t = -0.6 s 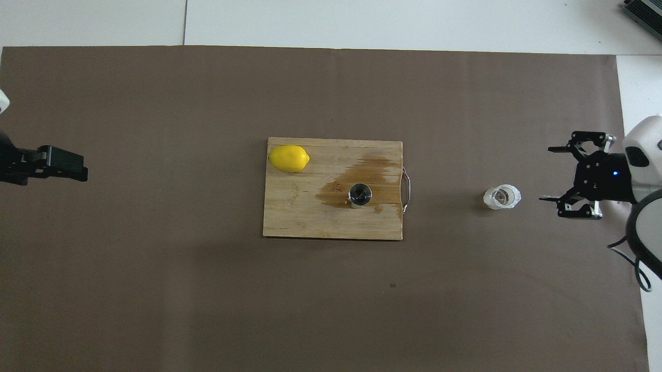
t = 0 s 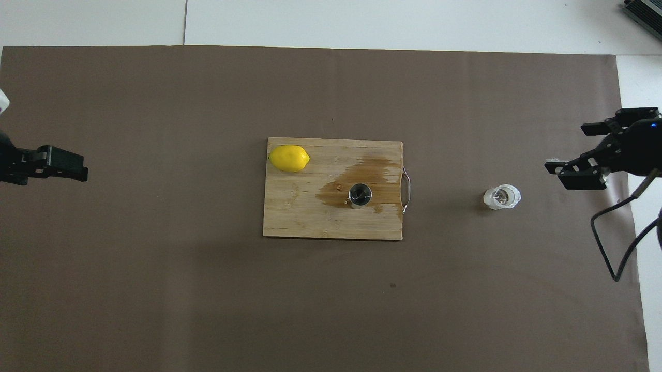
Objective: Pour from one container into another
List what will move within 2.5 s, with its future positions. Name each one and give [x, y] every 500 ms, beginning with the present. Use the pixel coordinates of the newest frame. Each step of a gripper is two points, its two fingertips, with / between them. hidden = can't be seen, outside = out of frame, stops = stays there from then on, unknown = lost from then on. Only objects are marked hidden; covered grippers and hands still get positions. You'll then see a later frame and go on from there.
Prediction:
robot's right gripper: [584, 130]/[550, 166] [585, 133]/[536, 150] [593, 146]/[538, 141] [572, 164]/[518, 153] [576, 169]/[523, 161] [584, 176]/[529, 172]

